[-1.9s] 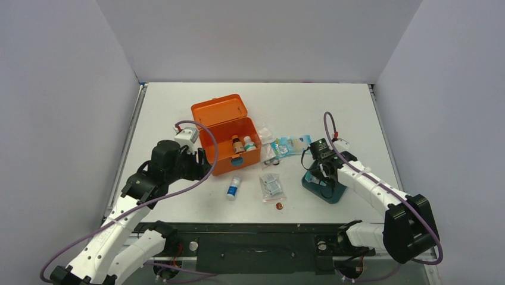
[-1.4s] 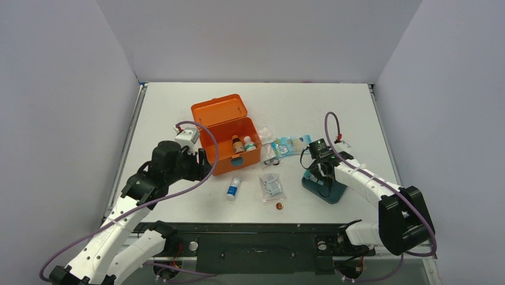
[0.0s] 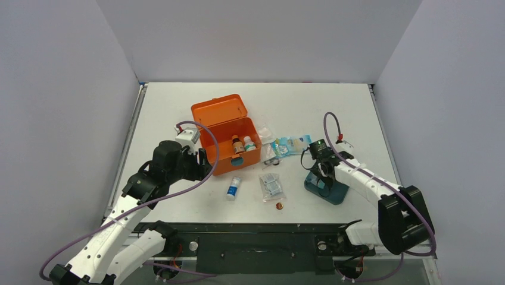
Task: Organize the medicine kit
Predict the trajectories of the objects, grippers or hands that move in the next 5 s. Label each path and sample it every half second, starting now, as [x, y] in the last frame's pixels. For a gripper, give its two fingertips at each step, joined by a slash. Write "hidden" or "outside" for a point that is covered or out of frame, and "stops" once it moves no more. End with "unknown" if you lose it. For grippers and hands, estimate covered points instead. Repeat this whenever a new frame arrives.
clear bag of wipes: [271, 187] [271, 187] [271, 187] [271, 187] [271, 186] [272, 185] [282, 179] [305, 171] [322, 165] stops
robot's right gripper: [318, 172]/[321, 175] [307, 164]/[313, 167] [282, 169]/[294, 172] [268, 179]/[281, 179] [268, 183]/[275, 182] [271, 183]/[271, 183] [282, 170]/[282, 170] [313, 157]/[313, 157] [333, 154]/[333, 154] [335, 157]/[335, 157] [332, 159]/[332, 159]

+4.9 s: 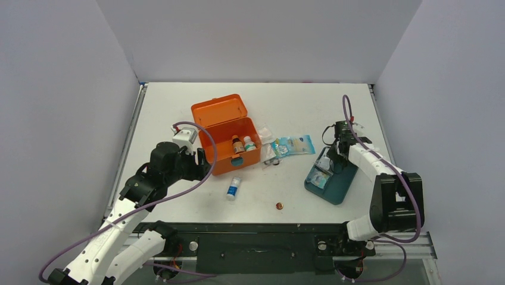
robot's right gripper: [333, 159]/[333, 159] [332, 162]/[332, 162] [333, 157]/[338, 160] [333, 158]/[333, 158] [330, 166]/[330, 166] [329, 169]/[329, 169] [331, 148]/[333, 149] [310, 140]/[323, 146] [279, 135]/[292, 140] [253, 127]/[265, 129] [254, 132]/[258, 132]

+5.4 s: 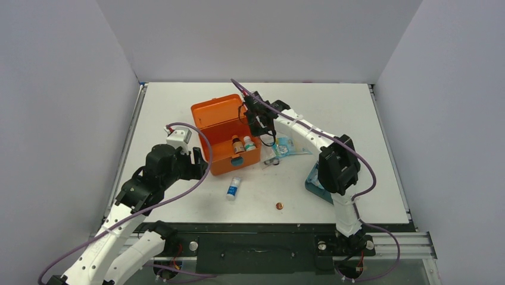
orange medicine box: [226, 135] [223, 140] [218, 153] stops
brown medicine bottle: [238, 144] [235, 148] [230, 158] stops
white bottle with green label: [249, 143] [246, 144] [239, 150] stops
robot's right gripper: [255, 134]/[255, 134] [252, 133]/[252, 133] [241, 136]/[241, 136] [235, 137]/[236, 135] [234, 127]/[238, 121] [252, 107]/[260, 102] [268, 107]/[288, 107] [265, 118]/[278, 119] [263, 127]/[273, 127] [265, 134]/[269, 134] [267, 134]/[267, 134]

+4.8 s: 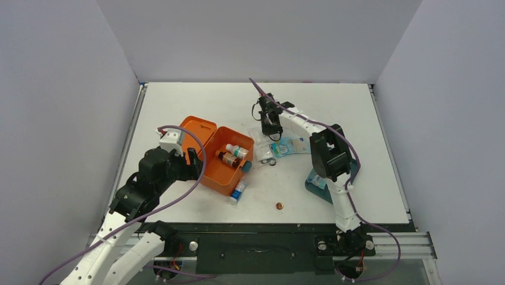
white gauze packet: [262, 135] [264, 123] [265, 118] [245, 129] [228, 147] [223, 160] [220, 173] stops
robot's left gripper: [188, 160]/[203, 162] [187, 160]/[203, 162] [187, 160]/[202, 162] [184, 159]/[201, 161] [177, 159]/[195, 159] stops
robot's right gripper: [267, 134]/[267, 134] [270, 130]/[270, 130] [276, 111]/[276, 111] [254, 121]/[254, 121] [232, 137]/[232, 137] [227, 150]/[227, 150] [225, 169]/[225, 169] [221, 168]/[228, 163] [229, 133]/[242, 128] [261, 132]/[274, 131] [278, 138]/[290, 139]

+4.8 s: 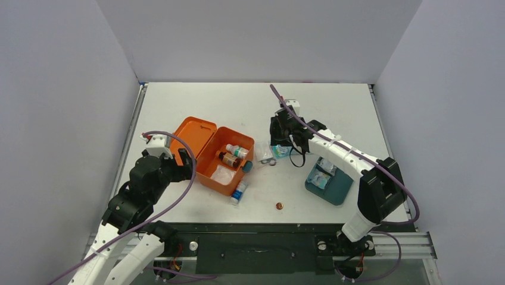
long blue cotton swab packet: [293, 146] [293, 146] [293, 146] [292, 146] [292, 143] [293, 141] [285, 135] [260, 135] [234, 144] [222, 154] [220, 157]
robot's right gripper: [274, 140]/[286, 140] [283, 136]/[295, 140] [289, 139]/[298, 146] [290, 141]/[297, 148] [292, 141]/[292, 141] [295, 137]/[295, 137] [292, 131]/[292, 131] [266, 132]/[266, 132] [235, 136]/[235, 136] [224, 148]/[224, 148] [223, 149]/[223, 149]

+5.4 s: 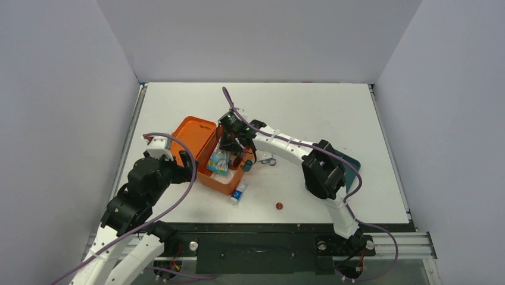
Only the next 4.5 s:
small clear bag with white pad: [264, 153] [264, 153] [264, 153] [264, 153] [264, 153] [265, 153] [266, 154] [264, 154] [266, 153] [272, 146]
robot's right gripper: [221, 147]/[224, 148] [221, 140]/[225, 141] [245, 129]/[252, 130] [272, 143]/[282, 145] [270, 148]/[279, 150] [270, 153]/[277, 154] [268, 152]/[271, 152] [268, 154]/[270, 154] [269, 154]/[269, 154] [272, 139]/[272, 139]

